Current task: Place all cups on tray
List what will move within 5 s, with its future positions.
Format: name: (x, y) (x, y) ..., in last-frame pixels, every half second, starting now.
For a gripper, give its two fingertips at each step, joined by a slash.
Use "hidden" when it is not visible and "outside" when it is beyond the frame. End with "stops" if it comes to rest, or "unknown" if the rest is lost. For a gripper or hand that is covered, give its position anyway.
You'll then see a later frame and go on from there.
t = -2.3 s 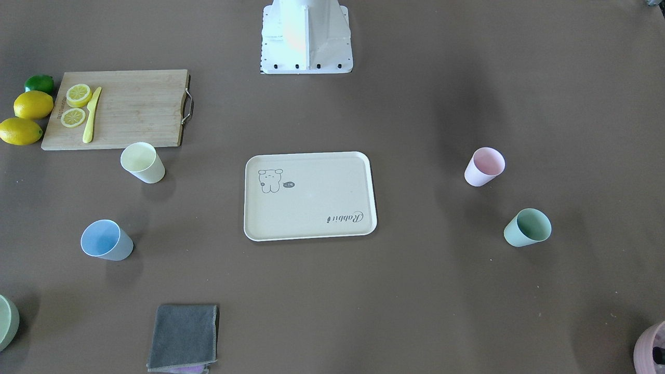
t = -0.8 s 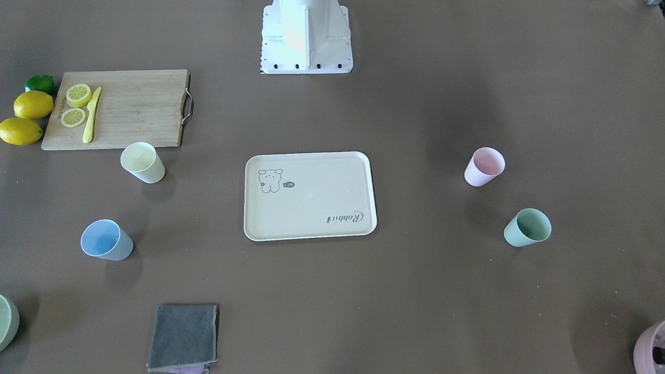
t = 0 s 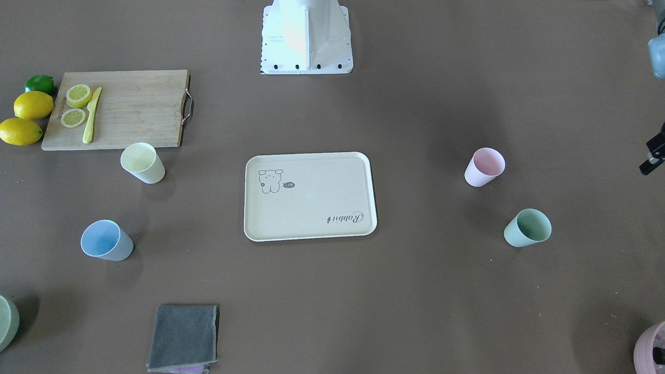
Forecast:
green cup: (528, 228) (528, 228) (529, 228) (520, 227) (485, 224) (418, 216) (379, 206) (345, 196) stops
robot's left gripper: outside/(642, 173) (616, 223)/(575, 212) (578, 234)/(542, 225) (549, 231)/(543, 229) (522, 228)/(521, 227) (436, 218)/(435, 218) (382, 205)/(381, 205) (361, 196)/(360, 196) (389, 195)/(363, 191) (416, 190)/(375, 184) (417, 191)/(377, 184)
robot's right gripper: outside (31, 215)/outside (37, 215)/outside (37, 214)/outside (37, 215)/outside (39, 217)/outside (49, 221)/(2, 222) (57, 219)/(11, 221) (71, 227)/(29, 228) (87, 236)/(49, 236) (96, 240)/(82, 239)

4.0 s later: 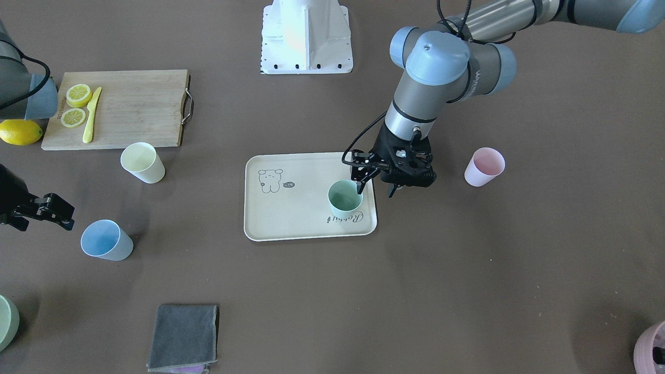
blue cup: (106, 240) (112, 239) (118, 238) (125, 237) (178, 224) (213, 215) (236, 207) (259, 199) (268, 196) stops
pink cup: (484, 166) (484, 166) (484, 166) (484, 166) (484, 166) (484, 166) (484, 166) (484, 166) (472, 164) (452, 160) (431, 156)
robot's left gripper: (387, 195)/(361, 192) (415, 190)/(375, 184) (417, 191)/(377, 184) (440, 194)/(398, 187) (506, 182)/(466, 174) (529, 177)/(490, 168) (533, 175)/(494, 166) (530, 178)/(493, 168) (518, 176)/(486, 167) (495, 169)/(491, 168) (455, 162)/(454, 162)
robot's right gripper: (71, 226)/(28, 227) (86, 236)/(48, 236) (96, 240)/(80, 239) (111, 236)/(109, 236) (162, 225)/(160, 224) (233, 197)/(232, 197) (257, 191)/(255, 190) (273, 195)/(250, 188) (245, 184)/(203, 175) (185, 180)/(141, 175) (139, 175)/(95, 173)

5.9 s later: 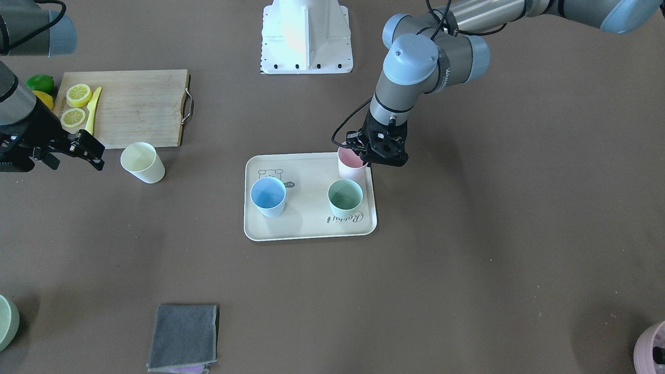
pale yellow cup: (142, 162) (142, 162) (142, 162) (142, 162) (185, 159) (226, 157) (255, 158) (268, 163) stops
robot's left gripper: (367, 164)/(366, 164) (376, 168)/(351, 164) (399, 172)/(360, 165) (402, 174)/(363, 166) (429, 181)/(388, 172) (500, 196)/(457, 182) (527, 203)/(484, 188) (542, 204)/(499, 191) (589, 203)/(543, 191) outside/(650, 173) outside
robot's right gripper: (101, 167)/(59, 166) (112, 165)/(71, 163) (137, 159)/(98, 158) (142, 160)/(117, 159) (165, 160)/(164, 160) (220, 156)/(219, 156) (246, 157)/(245, 156) (265, 161)/(249, 158) (246, 174)/(208, 168) (147, 183)/(102, 180) (2, 179)/outside

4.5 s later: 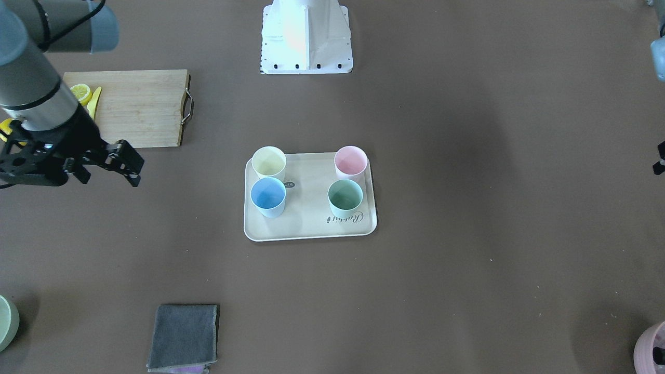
robot's left gripper: outside/(654, 172) outside outside outside outside outside outside outside stops
robot's right gripper: (141, 183)/(94, 180) outside outside outside outside stops

